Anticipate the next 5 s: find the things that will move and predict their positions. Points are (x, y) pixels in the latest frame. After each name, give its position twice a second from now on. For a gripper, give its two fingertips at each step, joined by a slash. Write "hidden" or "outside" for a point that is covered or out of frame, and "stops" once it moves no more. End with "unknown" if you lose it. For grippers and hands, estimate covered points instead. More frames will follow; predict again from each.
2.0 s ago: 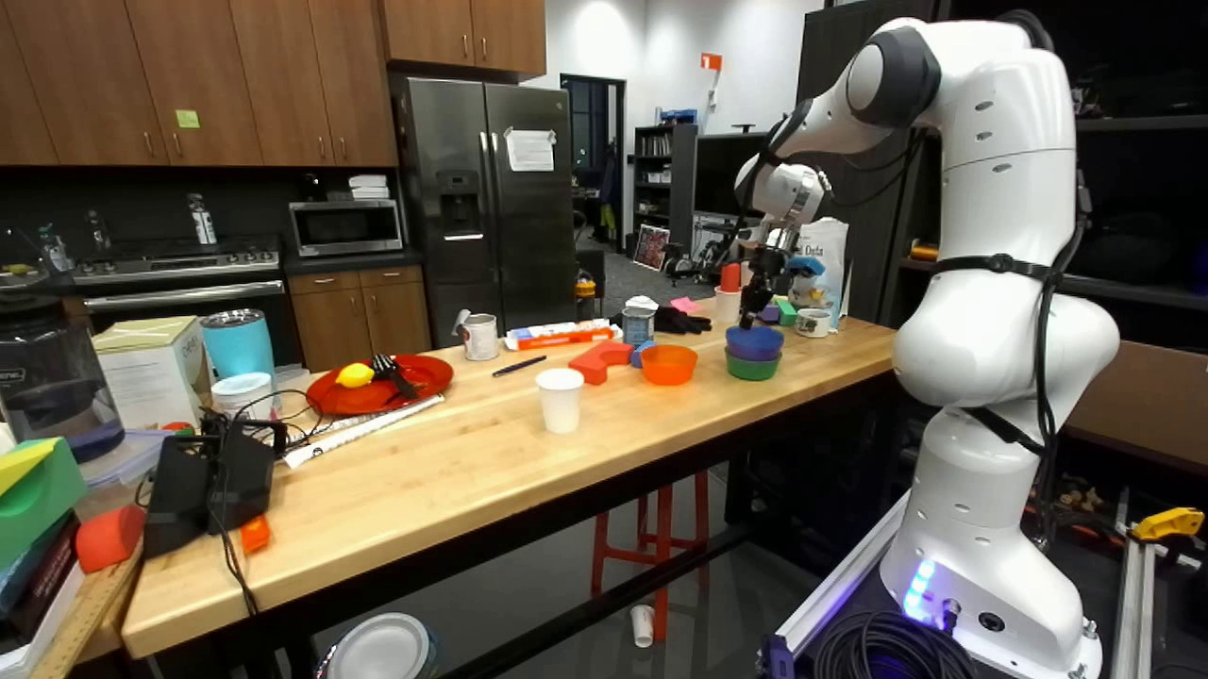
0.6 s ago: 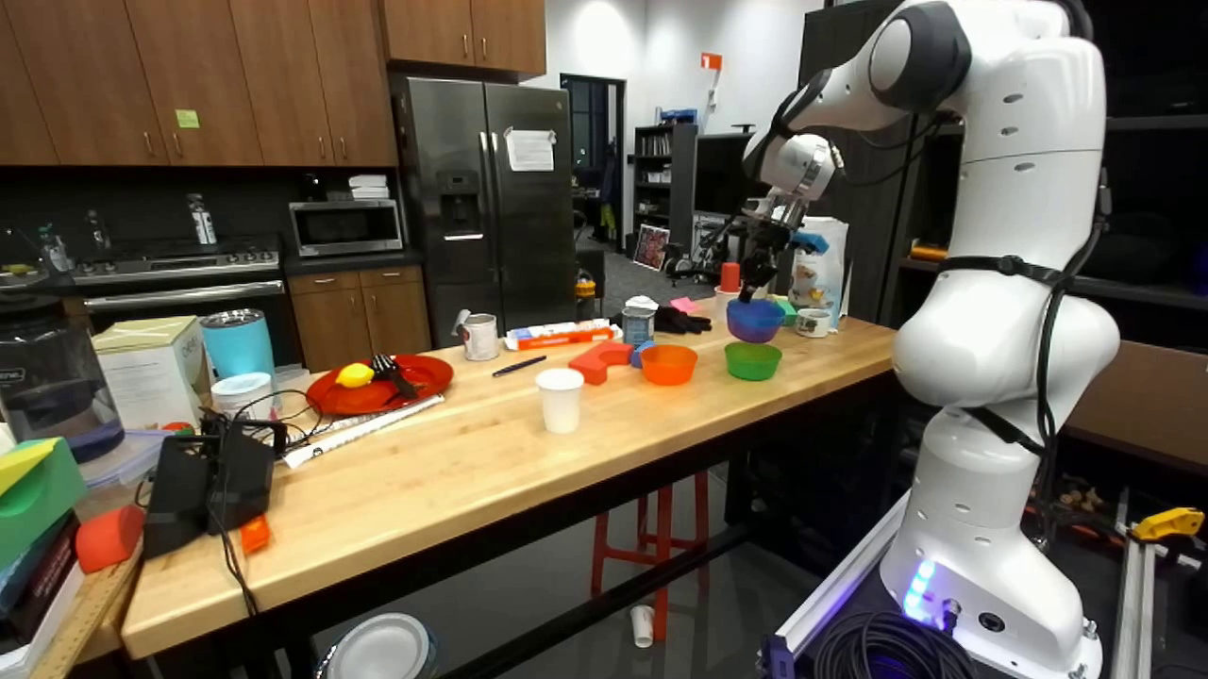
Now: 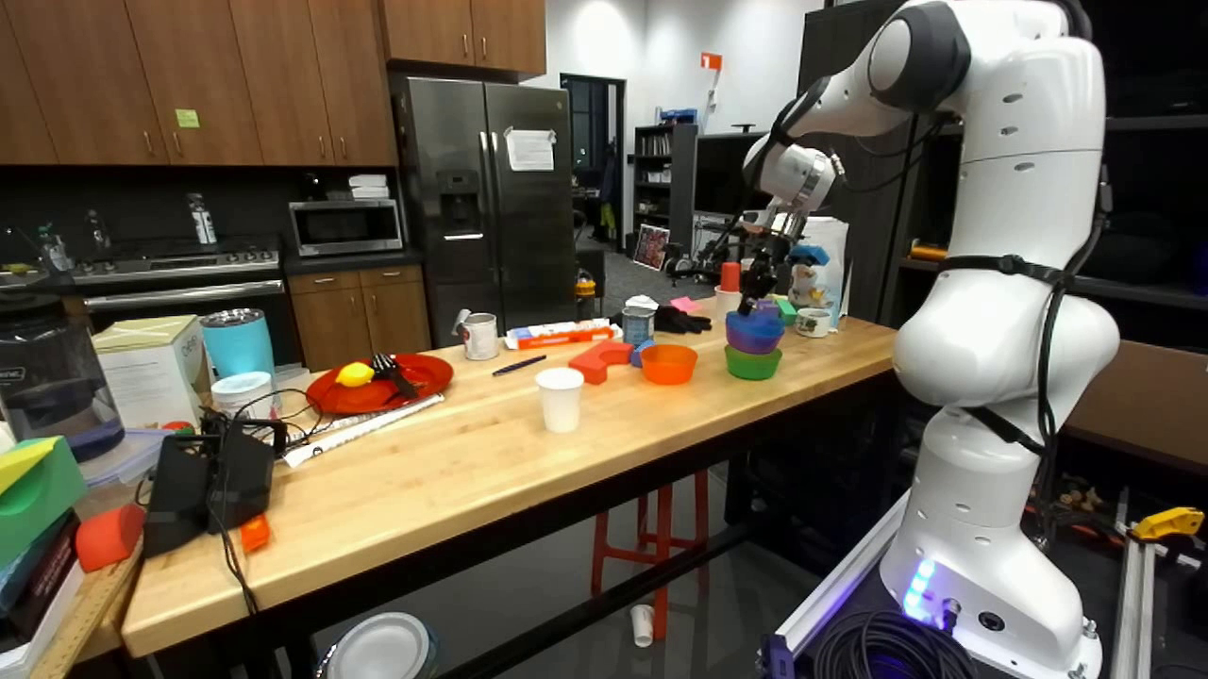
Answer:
gripper: (741, 316)/(743, 316) (748, 318)/(748, 318) (755, 319)/(755, 319) (757, 320)/(758, 320) (757, 317)/(761, 318) (755, 314)/(762, 315) (748, 324)/(755, 325) (742, 333)/(747, 332) (734, 336)/(743, 333) stops

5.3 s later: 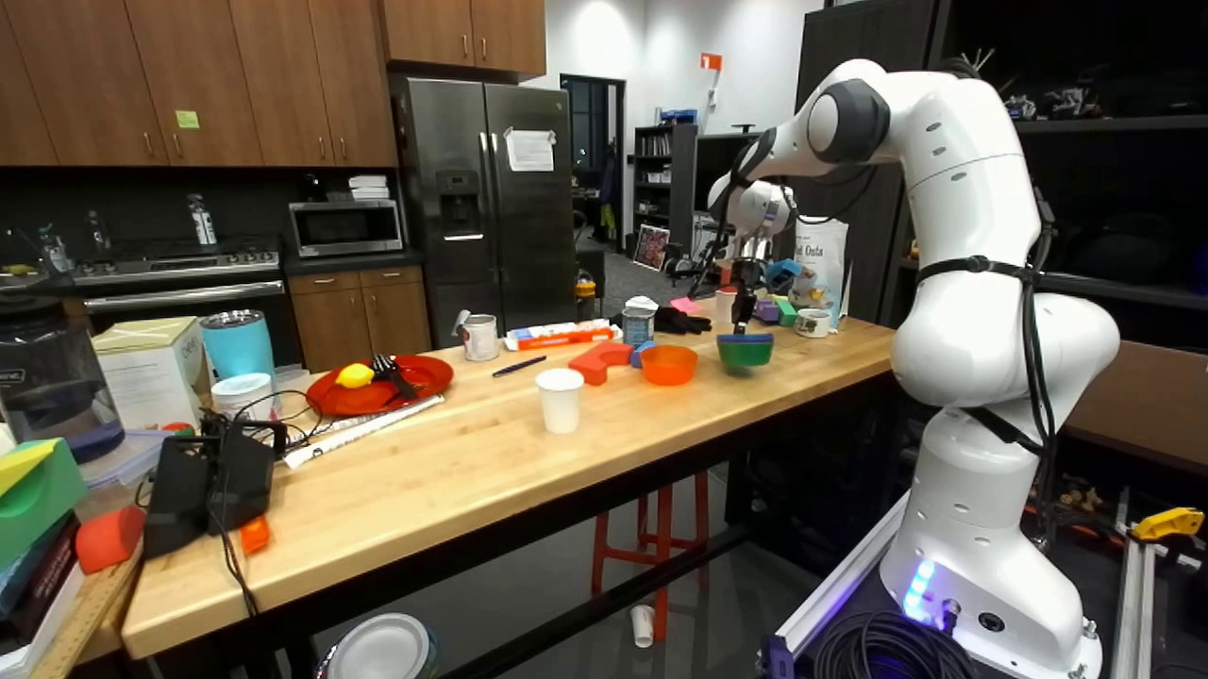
blue bowl: (746, 347) (740, 334) (734, 320) (727, 313) (724, 313) (731, 300) (737, 283) (733, 281) (728, 280) (732, 279) (741, 278)
green bowl: (744, 355) (738, 340) (732, 326) (725, 319) (722, 319) (730, 305) (735, 288) (729, 287) (723, 285) (726, 284) (736, 283)
gripper: (738, 341)/(739, 340) (742, 333)/(742, 333) (733, 307)/(734, 307) (706, 302)/(708, 303) (701, 302)/(703, 302) (710, 286)/(713, 287) (709, 266)/(711, 267) (668, 253)/(671, 254) (685, 261)/(688, 262) (725, 258)/(727, 260) (726, 257)/(728, 259)

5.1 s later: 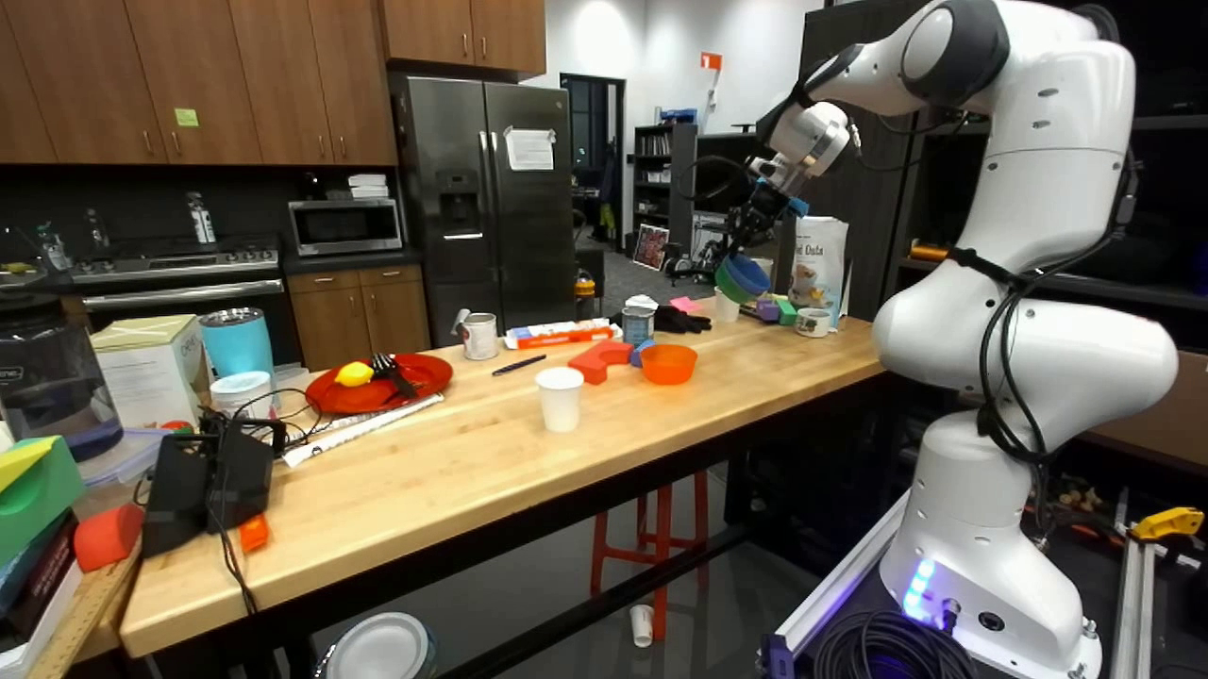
blue bowl: (744, 277) (745, 289) (746, 302) (748, 309) (748, 297) (737, 275) (723, 258) (699, 258) (672, 263) (645, 285) (654, 308)
green bowl: (738, 283) (739, 294) (741, 306) (742, 314) (742, 301) (731, 280) (719, 265) (695, 266) (668, 271) (642, 293) (650, 317)
gripper: (727, 257)/(729, 259) (727, 264)/(729, 266) (730, 286)/(732, 288) (732, 288)/(734, 290) (732, 277)/(734, 278) (720, 258)/(722, 259) (701, 241)/(703, 242) (679, 246)/(682, 246) (648, 251)/(651, 251) (619, 270)/(622, 271) (627, 293)/(630, 293)

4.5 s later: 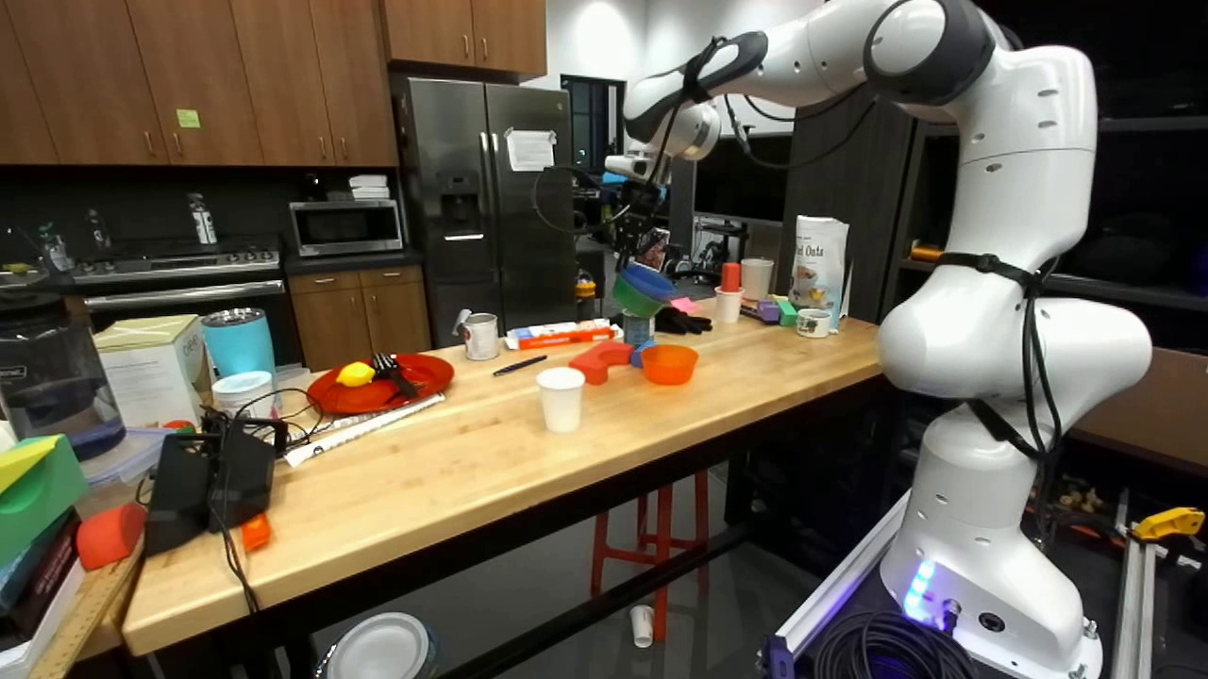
blue bowl: (644, 287) (654, 310) (664, 325) (674, 340) (683, 353) stops
green bowl: (640, 294) (651, 319) (661, 334) (672, 349) (681, 362) stops
gripper: (618, 272)/(621, 273) (628, 295)/(631, 295) (643, 324)/(646, 324) (653, 335)/(656, 336) (655, 338)/(667, 340) (645, 332)/(675, 337) (643, 332)/(679, 337) (643, 338)/(679, 343) (644, 350)/(680, 354) (644, 359)/(675, 361) (652, 364)/(663, 365)

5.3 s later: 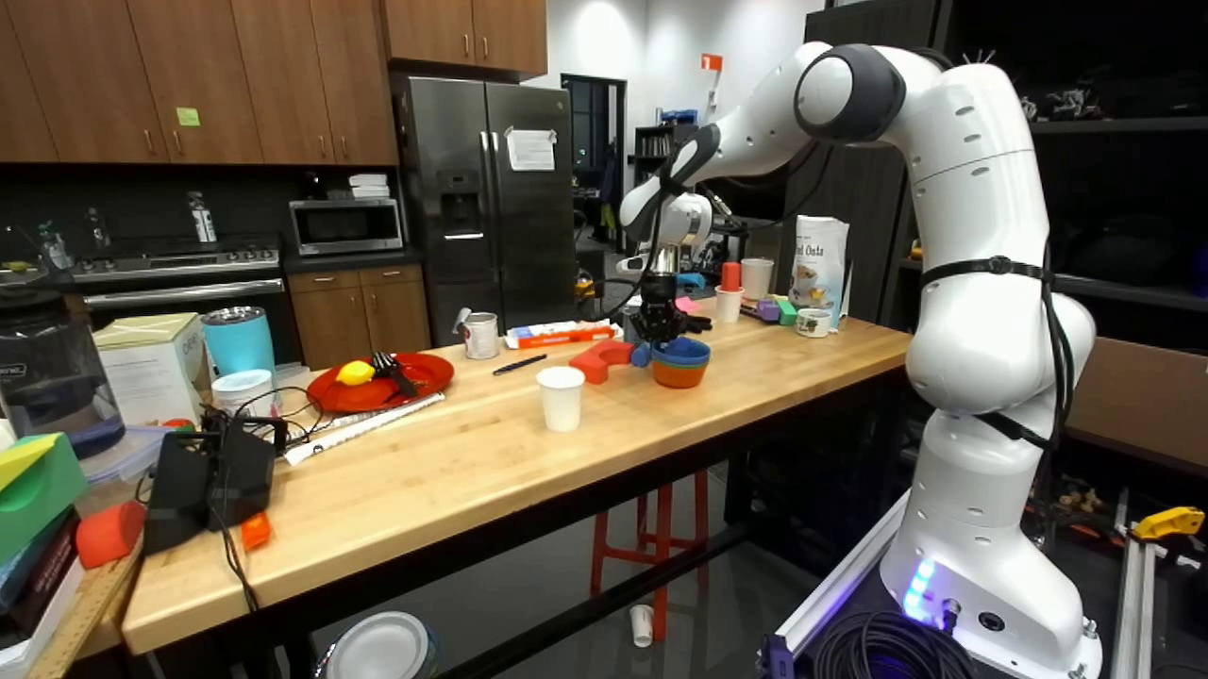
blue bowl: (679, 358) (685, 350) (714, 351) (743, 353) (754, 352) (743, 344) (722, 340) (691, 344) (678, 349) stops
green bowl: (679, 364) (685, 355) (714, 356) (743, 358) (754, 357) (743, 350) (721, 346) (689, 349) (677, 355) stops
orange bowl: (678, 370) (683, 363) (712, 364) (741, 366) (752, 363) (741, 355) (720, 351) (689, 355) (677, 361) stops
gripper: (655, 361)/(660, 361) (658, 351)/(663, 352) (684, 350)/(688, 351) (721, 354)/(725, 355) (736, 349)/(739, 350) (731, 336)/(733, 338) (720, 333)/(720, 336) (681, 343)/(681, 345) (672, 346)/(671, 354) (673, 343)/(675, 357) (696, 312)/(704, 332)

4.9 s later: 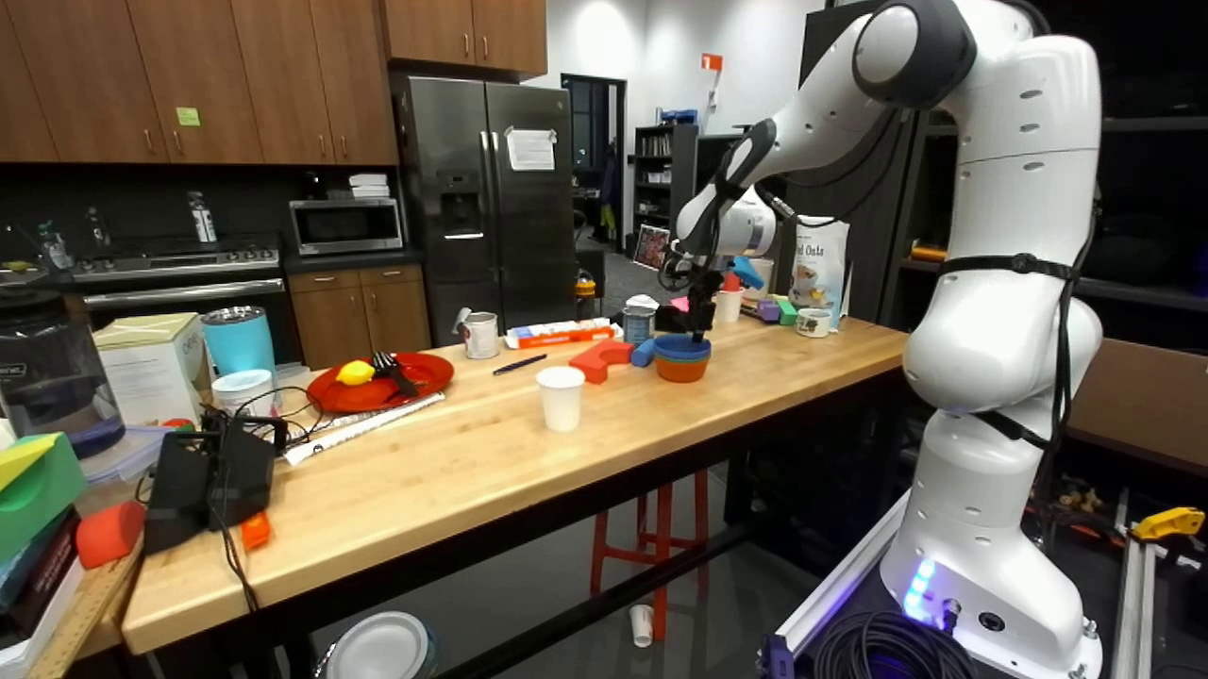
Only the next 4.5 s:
gripper: (689, 324)/(695, 343) (711, 278)/(722, 302) (700, 263)/(723, 290) (683, 284)/(722, 308) (665, 285)/(709, 306) (649, 292)/(687, 323) (631, 272)/(671, 301) (538, 214)/(586, 235) (458, 229)/(512, 241) (407, 228)/(468, 221)

